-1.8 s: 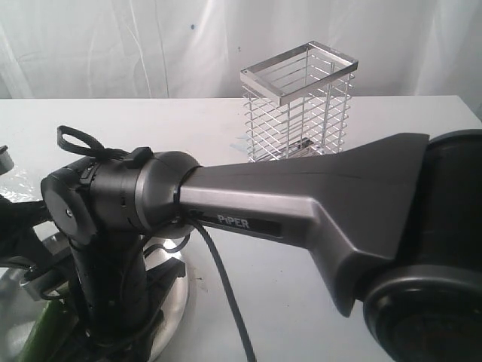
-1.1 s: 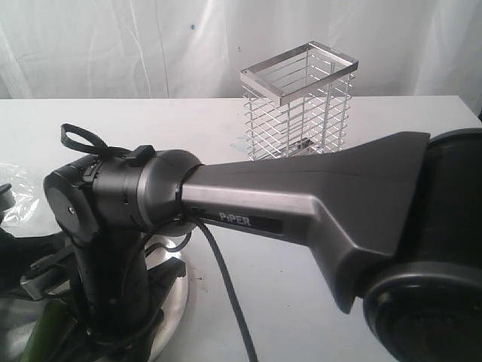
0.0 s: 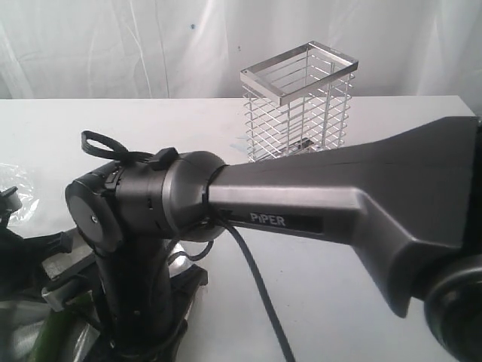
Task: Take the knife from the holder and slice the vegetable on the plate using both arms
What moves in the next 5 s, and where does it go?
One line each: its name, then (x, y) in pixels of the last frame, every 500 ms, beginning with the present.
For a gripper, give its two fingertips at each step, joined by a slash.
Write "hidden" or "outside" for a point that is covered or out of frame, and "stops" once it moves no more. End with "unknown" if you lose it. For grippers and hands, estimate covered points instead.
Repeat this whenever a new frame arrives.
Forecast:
black knife: (120, 343) (129, 339) (138, 335) (136, 330) (132, 325) (133, 319) (127, 316) (115, 323) (120, 322) stops
left gripper: (72, 308)/(86, 290) (70, 285)/(80, 270) (68, 262)/(74, 249) (67, 243)/(72, 231) (66, 229)/(72, 218) (66, 230)/(72, 219) (67, 231)/(73, 220) (68, 232)/(74, 221) (65, 241)/(71, 229) (57, 256)/(62, 244) (43, 273)/(48, 261)
right gripper: (142, 360)/(152, 359) (153, 360)/(163, 355) (165, 360)/(174, 351) (164, 354)/(172, 344) (162, 347)/(169, 335) (164, 340)/(171, 328) (161, 339)/(167, 327) (148, 345)/(154, 333) (155, 341)/(159, 328) (158, 339)/(162, 326) (159, 339)/(162, 326)

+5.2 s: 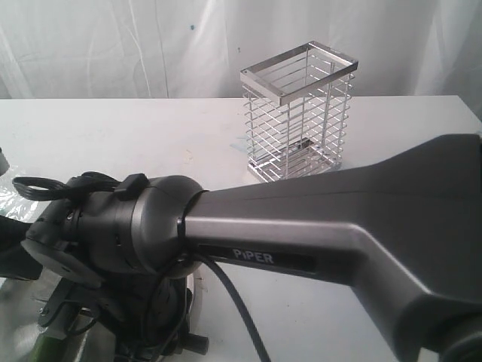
left gripper: (36, 279)/(42, 267) (36, 286)/(44, 271) (43, 296)/(50, 282) (51, 305)/(58, 290) (50, 299)/(57, 285) (48, 294)/(55, 280) (46, 291)/(54, 278) (44, 291)/(52, 280) (51, 291)/(58, 279) (57, 305)/(65, 290) (60, 315)/(69, 298)

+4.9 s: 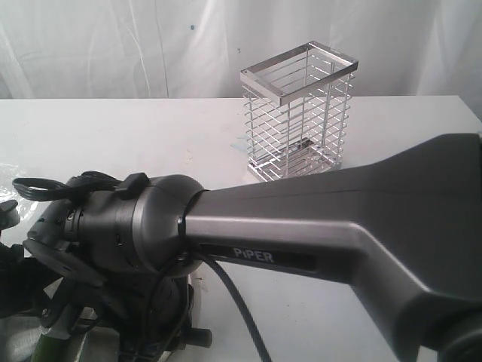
black knife: (126, 320) (126, 320) (152, 322) (144, 324) (141, 316) (146, 294) (156, 273) (127, 274) (107, 290) (110, 298) (111, 300)
left gripper: (60, 315)/(69, 298) (60, 315)/(69, 298) (48, 318)/(51, 303) (51, 294)/(56, 282) (53, 274)/(60, 263) (54, 258)/(60, 247) (49, 233)/(57, 207) (22, 232)/(36, 212) (1, 234)/(10, 223) outside outside
right gripper: (163, 335)/(166, 322) (163, 335)/(166, 322) (191, 335)/(193, 321) (181, 338)/(184, 324) (177, 331)/(180, 318) (182, 310)/(185, 297) (189, 294)/(193, 281) (148, 308)/(158, 299) (117, 330)/(133, 323) (121, 293)/(135, 277) (125, 242)/(137, 214)

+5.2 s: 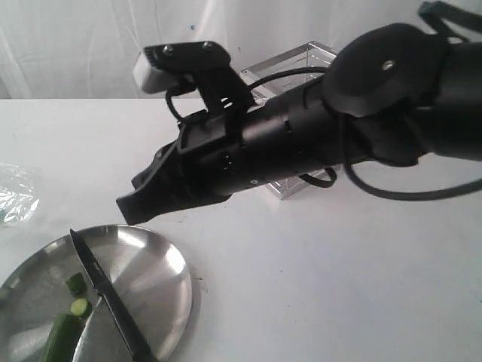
right gripper: (127, 221)/(138, 189) (150, 125)/(160, 80) (180, 75)/(197, 25) (268, 146)/(284, 109) (395, 284)/(403, 267) (450, 286)/(459, 269) (480, 303)/(480, 289) stops

